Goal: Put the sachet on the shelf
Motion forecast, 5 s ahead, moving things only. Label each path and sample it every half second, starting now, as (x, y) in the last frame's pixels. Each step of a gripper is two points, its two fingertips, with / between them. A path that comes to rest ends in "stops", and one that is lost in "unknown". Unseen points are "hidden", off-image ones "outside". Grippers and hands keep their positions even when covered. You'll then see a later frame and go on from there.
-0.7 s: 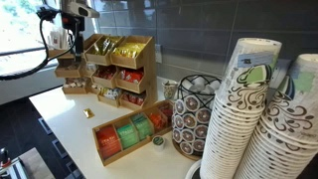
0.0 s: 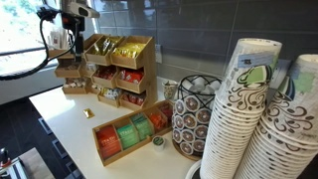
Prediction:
small yellow sachet: (89, 113) (89, 113) (89, 113) (89, 113) (89, 113) (89, 113) (89, 113) (89, 113) (91, 111) (93, 108) (95, 105)
gripper: (79, 62)/(74, 55) (78, 65)/(73, 58) (70, 83)/(67, 73) (73, 92)/(74, 80) (73, 91)/(74, 80) (69, 103)/(74, 91) (73, 114)/(85, 103) (80, 119)/(93, 108) (85, 119)/(93, 114) (90, 114)/(90, 114) (92, 106)/(92, 106)

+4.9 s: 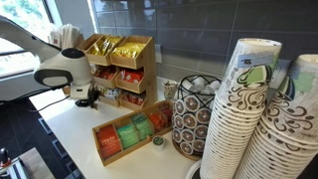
small yellow sachet: (94, 106) (97, 99) (99, 92) (100, 90) (101, 91) stops
gripper: (92, 108)/(92, 107) (93, 98)/(93, 98) (97, 91)/(97, 91) (100, 90)/(100, 90) (100, 92)/(100, 92) (103, 91)/(103, 91) (104, 94)/(104, 93) (101, 100)/(107, 92) (96, 101)/(106, 89) (87, 101)/(95, 88) (76, 93)/(78, 80)

